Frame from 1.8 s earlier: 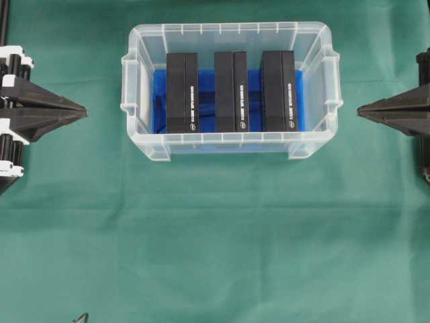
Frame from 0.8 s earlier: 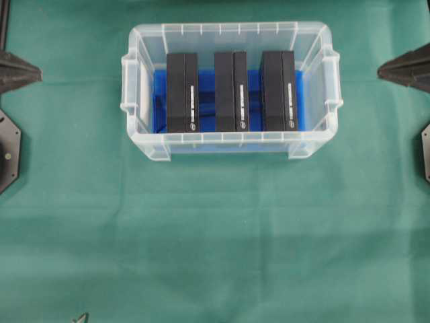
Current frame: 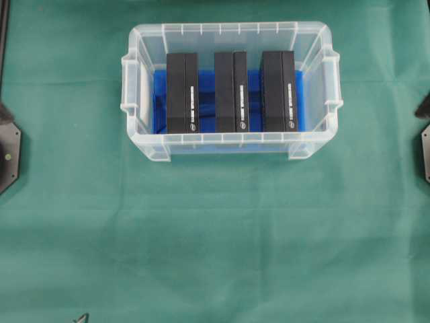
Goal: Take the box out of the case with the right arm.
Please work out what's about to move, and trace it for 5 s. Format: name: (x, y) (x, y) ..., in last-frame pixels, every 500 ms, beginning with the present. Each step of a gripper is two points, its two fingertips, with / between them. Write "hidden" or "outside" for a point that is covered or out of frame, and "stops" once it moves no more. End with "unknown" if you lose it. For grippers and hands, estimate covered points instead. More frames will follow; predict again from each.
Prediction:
robot's left gripper: (7, 127)/(6, 131) outside outside outside outside outside outside outside stops
robot's right gripper: (421, 119)/(422, 118) outside outside outside (428, 63)/(429, 63) (415, 64)/outside (405, 61)/outside (403, 61)/outside (325, 58)/(379, 57) (222, 65)/(275, 61) (202, 65)/(254, 61)

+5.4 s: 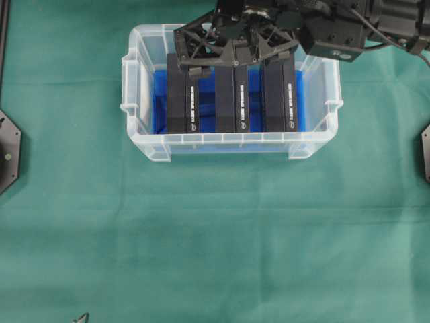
black RealSense box: (232, 94) (232, 94) (232, 94) (232, 94) (232, 94) (232, 94) (232, 94) (233, 94) (234, 94) (234, 90) (236, 76)
robot's right gripper: (202, 65)/(254, 61) (202, 65)/(254, 61) (202, 65)/(254, 61) (202, 65)/(254, 61) (208, 75)/(257, 71) (210, 87)/(255, 84) (208, 97)/(251, 94) (209, 98)/(251, 97) (219, 99)/(250, 99) (218, 92)/(250, 91) (215, 65)/(252, 66)

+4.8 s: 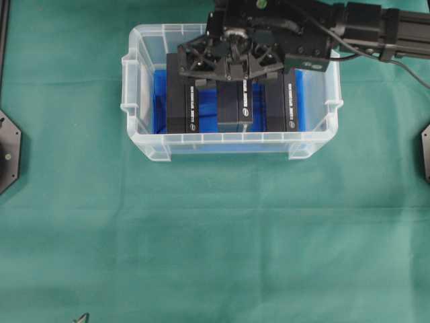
black RealSense box: (234, 83) (238, 63) (241, 54) (241, 55) (241, 55) (241, 55) (242, 67) (246, 118) (249, 170) (250, 212) (243, 222)
robot's right gripper: (217, 78)/(252, 78) (218, 46)/(258, 47) (220, 40)/(261, 41) (219, 40)/(261, 42) (219, 40)/(261, 42) (219, 40)/(261, 42) (219, 51)/(261, 51) (218, 118)/(261, 118) (225, 189)/(270, 190) (227, 200)/(271, 200) (221, 211)/(262, 211)

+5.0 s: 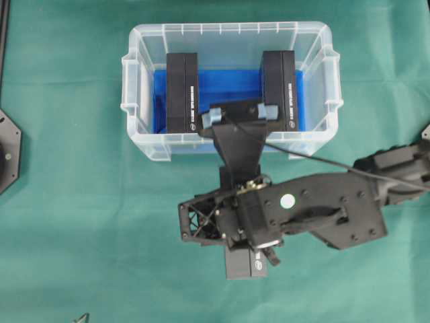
robot's right gripper: (222, 212)/(262, 212) (225, 217)/(259, 217) (226, 221)/(259, 222) (225, 219)/(270, 220) (223, 209)/(273, 210) (225, 195)/(281, 195) (235, 190)/(292, 191) (319, 180)/(376, 183) (384, 164)/outside (375, 92)/(429, 89) (376, 70)/(429, 68)

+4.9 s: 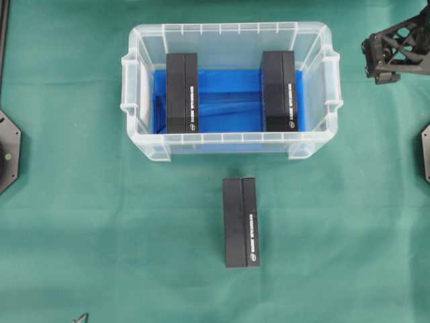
robot's right gripper: (376, 68)/(429, 66) (376, 71)/(429, 69) (352, 67)/(404, 66) (243, 62)/(294, 59) (165, 75)/(214, 72) (155, 76)/(205, 73) (155, 77)/(205, 73) stops

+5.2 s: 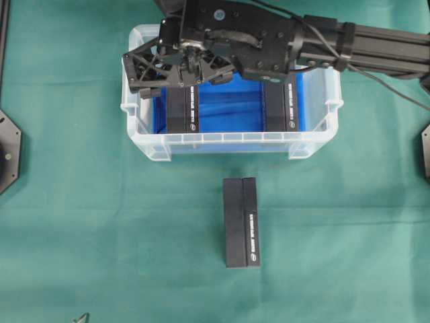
black RealSense box: (183, 95) (183, 95) (178, 95) (180, 95) (182, 95) (184, 94) (189, 86) (186, 68) (185, 58) (184, 52) (184, 52)
robot's right gripper: (153, 83)/(203, 78) (158, 89)/(205, 84) (157, 98)/(201, 94) (158, 100)/(200, 97) (169, 101)/(204, 98) (169, 101)/(204, 98) (172, 85)/(207, 84) (164, 42)/(205, 43) (159, 29)/(203, 31) stops

